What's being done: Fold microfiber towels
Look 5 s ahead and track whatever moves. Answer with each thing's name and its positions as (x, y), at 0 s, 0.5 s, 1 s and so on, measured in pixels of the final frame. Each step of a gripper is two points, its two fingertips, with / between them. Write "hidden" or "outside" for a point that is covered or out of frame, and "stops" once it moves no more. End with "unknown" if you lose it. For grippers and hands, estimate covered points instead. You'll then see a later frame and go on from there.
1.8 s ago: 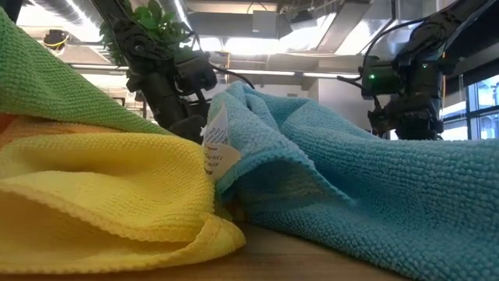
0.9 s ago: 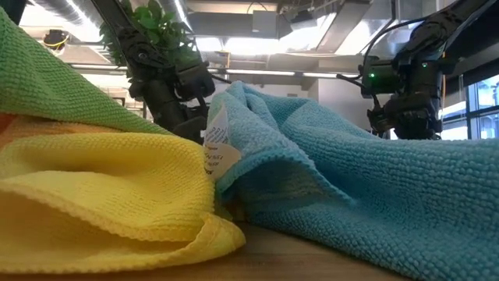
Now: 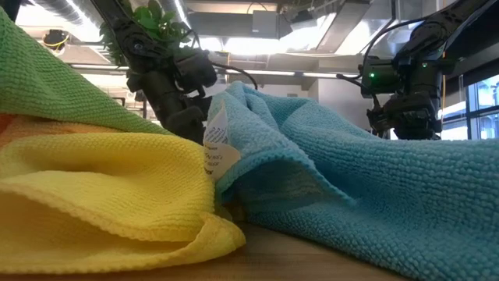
robot's left gripper: (210, 174)/(211, 172) (214, 174)/(216, 172) (219, 171)/(220, 169) (222, 169)/(223, 168) (222, 169)/(223, 167) (218, 169)/(220, 165) (224, 180)/(225, 177) (219, 181)/(219, 178) stops
robot's right gripper: (412, 168)/(412, 168) (412, 168)/(412, 168) (398, 149)/(398, 149) (393, 144)/(393, 144) (407, 160)/(407, 160) stops

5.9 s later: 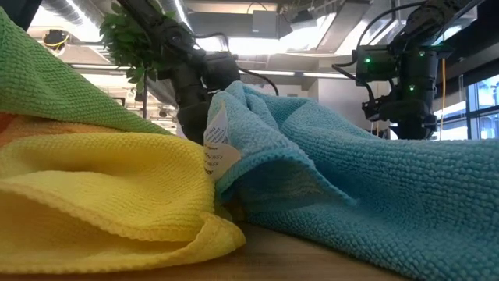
robot's left gripper: (218, 168)/(217, 167) (213, 175)/(212, 173) (209, 176)/(207, 174) (208, 175)/(208, 175) (207, 156)/(207, 156) (208, 168)/(208, 168) (206, 172)/(206, 172) (202, 162)/(203, 163) (261, 98)/(262, 96) (317, 95)/(321, 92) (355, 132)/(363, 130)
robot's right gripper: (407, 161)/(407, 161) (407, 161)/(407, 161) (407, 161)/(407, 161) (407, 161)/(407, 161) (405, 161)/(406, 161) (392, 159)/(392, 159) (388, 158)/(389, 158) (392, 157)/(395, 156) (354, 117)/(356, 118) (337, 53)/(336, 58) (347, 54)/(346, 58)

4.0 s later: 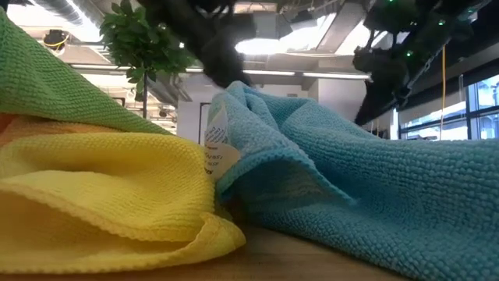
crumpled blue towel: (359, 180) (359, 180) (359, 180) (359, 180) (334, 182) (280, 178) (220, 171) (160, 165) (126, 163) (99, 162) (72, 160)
yellow towel: (109, 205) (109, 205) (109, 205) (109, 205) (98, 200) (77, 194) (55, 189) (33, 184) (25, 182) (21, 181) (16, 180)
green towel: (55, 92) (55, 92) (55, 92) (55, 92) (45, 95) (33, 106) (21, 120) (9, 134) hidden hidden hidden
robot's left gripper: (261, 98)/(262, 96) (317, 95)/(321, 92) (355, 132)/(363, 130) (326, 133)/(332, 130) (227, 204)/(217, 206) (91, 156)/(73, 157) (222, 52)/(220, 46) (304, 122)/(308, 123) (120, 202)/(104, 207) (172, 104)/(166, 107) (282, 74)/(286, 69)
robot's right gripper: (354, 117)/(356, 118) (337, 53)/(336, 58) (347, 54)/(346, 58) (361, 85)/(360, 88) (353, 74)/(352, 77) (353, 73)/(352, 77) (354, 87)/(355, 91) (346, 92)/(347, 96) (348, 83)/(348, 87) (342, 70)/(342, 74) (342, 43)/(341, 47)

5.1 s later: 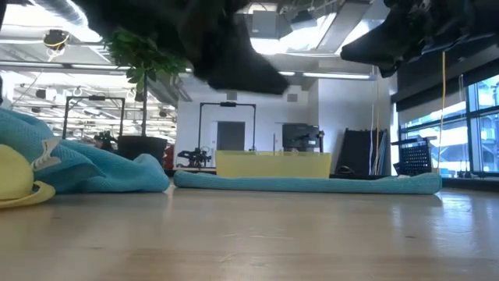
blue microfiber towel: (308, 184) (308, 184) (308, 184) (308, 184) (310, 186) (326, 188) (335, 190) (335, 190) (335, 190) (335, 190) (343, 197)
robot's left gripper: (285, 95)/(289, 90) (265, 153)/(271, 154) (246, 165)/(251, 167) (225, 184)/(225, 184) (223, 187)/(223, 187) (232, 169)/(232, 170) (344, 95)/(344, 95) (431, 152)/(446, 164) (435, 178)/(452, 194) (436, 196)/(437, 197) (406, 233)/(406, 233)
robot's right gripper: (342, 43)/(341, 48) (356, 111)/(356, 112) (369, 152)/(369, 152) (386, 160)/(386, 160) (414, 183)/(414, 183) (466, 175)/(466, 175) (431, 130)/(431, 131) (409, 98)/(409, 99) (410, 98)/(410, 99) (410, 98)/(410, 99) (431, 91)/(421, 95)

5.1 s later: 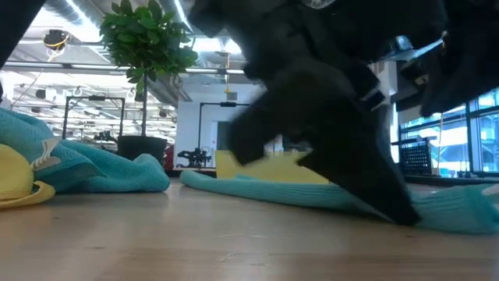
blue microfiber towel: (345, 199) (331, 203) (316, 195) (316, 194) (314, 195) (312, 196) (308, 200) (304, 205) (299, 199) (289, 180) (302, 148)
robot's left gripper: (396, 239)/(396, 239) (290, 208)/(290, 208) (272, 171)/(272, 171) (276, 169)/(276, 169) (275, 171)/(275, 171) (267, 178)/(267, 178) (263, 182)/(263, 182) (249, 195)/(249, 195) (248, 196)/(248, 196) (263, 181)/(263, 181) (294, 125)/(294, 125)
robot's right gripper: (447, 104)/(429, 109) (464, 169)/(426, 157) (420, 214)/(388, 188) (423, 210)/(385, 181) (479, 231)/(425, 196) (475, 202)/(415, 168) (412, 176)/(374, 146) (404, 181)/(359, 155) (391, 199)/(371, 186) (348, 146)/(347, 146) (360, 93)/(360, 93)

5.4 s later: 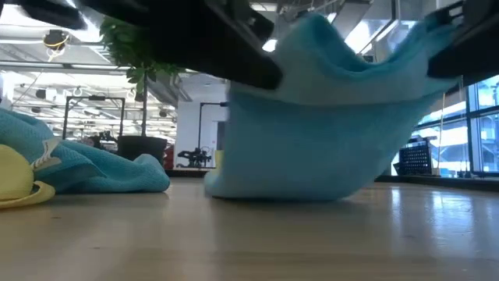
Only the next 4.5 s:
blue microfiber towel: (326, 121) (277, 168) (265, 156) (260, 164) (255, 171) (260, 176) (265, 178) (266, 180) (266, 183) (267, 184)
robot's left gripper: (268, 75)/(268, 75) (191, 138)/(191, 138) (216, 113)/(216, 113) (224, 143)/(224, 143) (221, 161)/(221, 161) (221, 159)/(223, 160) (222, 160)/(221, 160) (226, 151)/(226, 150) (222, 150)/(220, 149) (223, 142)/(221, 141)
robot's right gripper: (438, 52)/(438, 52) (366, 102)/(366, 102) (317, 115)/(317, 115) (297, 151)/(297, 151) (291, 151)/(291, 151) (304, 161)/(304, 161) (307, 165)/(307, 165) (311, 171)/(314, 171) (315, 173)/(323, 171) (307, 117)/(310, 119)

